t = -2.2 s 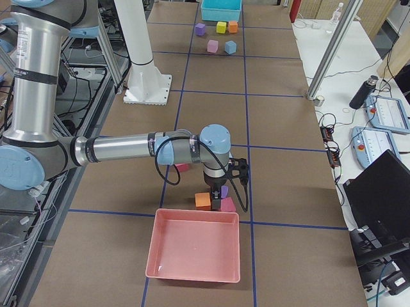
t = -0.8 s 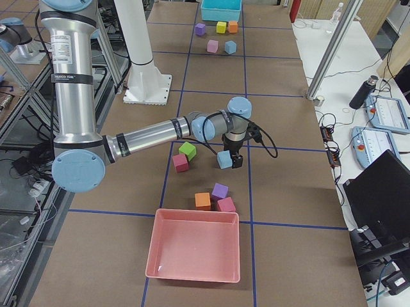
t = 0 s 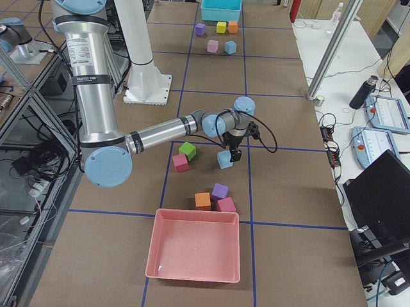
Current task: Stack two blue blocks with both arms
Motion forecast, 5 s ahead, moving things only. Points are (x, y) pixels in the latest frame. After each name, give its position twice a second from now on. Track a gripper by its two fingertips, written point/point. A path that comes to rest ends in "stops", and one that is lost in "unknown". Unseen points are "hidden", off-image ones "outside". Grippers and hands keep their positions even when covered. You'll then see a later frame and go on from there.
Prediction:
light blue block: (224, 159) (224, 159) (225, 158) (228, 152) (232, 145) (232, 131) (227, 109) (222, 86) (219, 88) stops
robot's right gripper: (225, 146)/(232, 161) (226, 148)/(231, 163) (225, 150)/(230, 164) (223, 153)/(228, 166) (225, 151)/(229, 159) (234, 123)/(236, 131) (229, 96)/(229, 103) (222, 84)/(221, 90) (219, 85)/(218, 91) stops

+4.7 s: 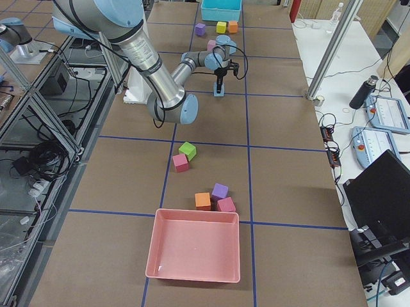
robot's left gripper: outside outside outside outside outside (239, 0)/(235, 4) (236, 21)/(233, 26) (228, 33)/(230, 38) (225, 37)/(231, 41) (223, 42)/(229, 47) (225, 45)/(231, 51)
robot's right gripper: (219, 88)/(218, 93) (220, 87)/(219, 93) (227, 76)/(226, 86) (243, 73)/(243, 84) (256, 102)/(261, 115) (248, 155)/(256, 172) (219, 196)/(225, 217) (212, 201)/(218, 222) stops

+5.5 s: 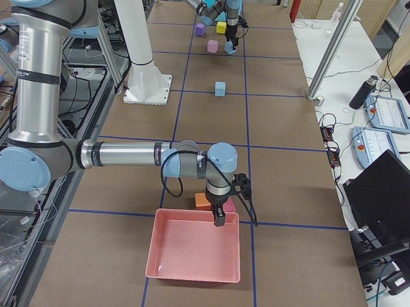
light blue block: (231, 47) (231, 49) (232, 50) (230, 54) (226, 64) (223, 72) (222, 78) (221, 79) stops
robot's left gripper: (225, 47)/(231, 53) (226, 48)/(231, 54) (227, 50)/(230, 53) (229, 55)/(231, 60) (224, 66)/(225, 71) (222, 73)/(222, 79) (221, 78)/(220, 83) stops

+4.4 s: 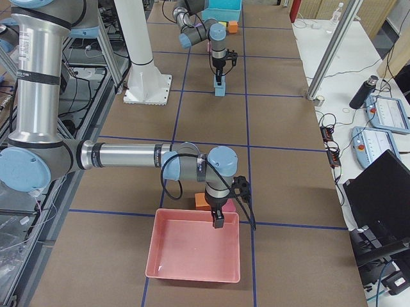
robot's left gripper: (219, 81)/(218, 87) (220, 81)/(219, 87) (221, 82)/(220, 87) (221, 82)/(220, 88) (223, 76)/(222, 85) (226, 59)/(226, 66) (230, 39)/(228, 46) (236, 15)/(232, 21) (225, 3)/(222, 8) outside/(217, 2) outside/(218, 0)

